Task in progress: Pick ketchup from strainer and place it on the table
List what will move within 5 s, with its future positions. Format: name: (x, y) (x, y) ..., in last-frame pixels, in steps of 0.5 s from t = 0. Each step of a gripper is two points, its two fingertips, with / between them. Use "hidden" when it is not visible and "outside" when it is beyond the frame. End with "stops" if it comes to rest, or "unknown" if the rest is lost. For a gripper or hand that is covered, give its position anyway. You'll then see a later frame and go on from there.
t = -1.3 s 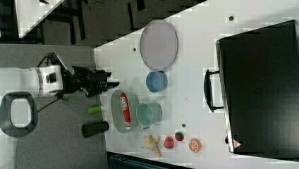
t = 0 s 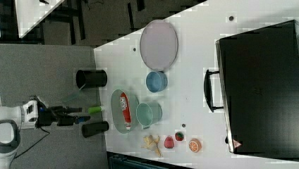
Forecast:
red ketchup bottle: (125, 110) (125, 110) (125, 110) (125, 110) (125, 110) (125, 110) (115, 109) (96, 107) (104, 93) (127, 73) (157, 72)
black robot gripper: (82, 110)/(90, 118) (85, 115)/(93, 119) (99, 117)/(107, 119) (117, 119)/(125, 118) (121, 115)/(129, 114) (123, 112)/(128, 111) (114, 111)/(118, 109) (96, 110)/(101, 109) (105, 97)/(111, 96) (129, 76)/(134, 75) (159, 76)/(164, 76)

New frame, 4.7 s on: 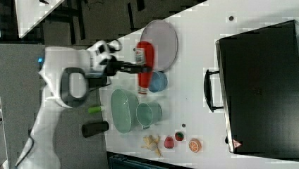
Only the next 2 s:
red ketchup bottle: (145, 65) (167, 77) (175, 83) (177, 86) (178, 87)
black robot gripper: (146, 70)/(152, 69) (169, 81)/(174, 81) (176, 87)/(181, 87) (178, 92)/(183, 92) (179, 94)/(184, 94)

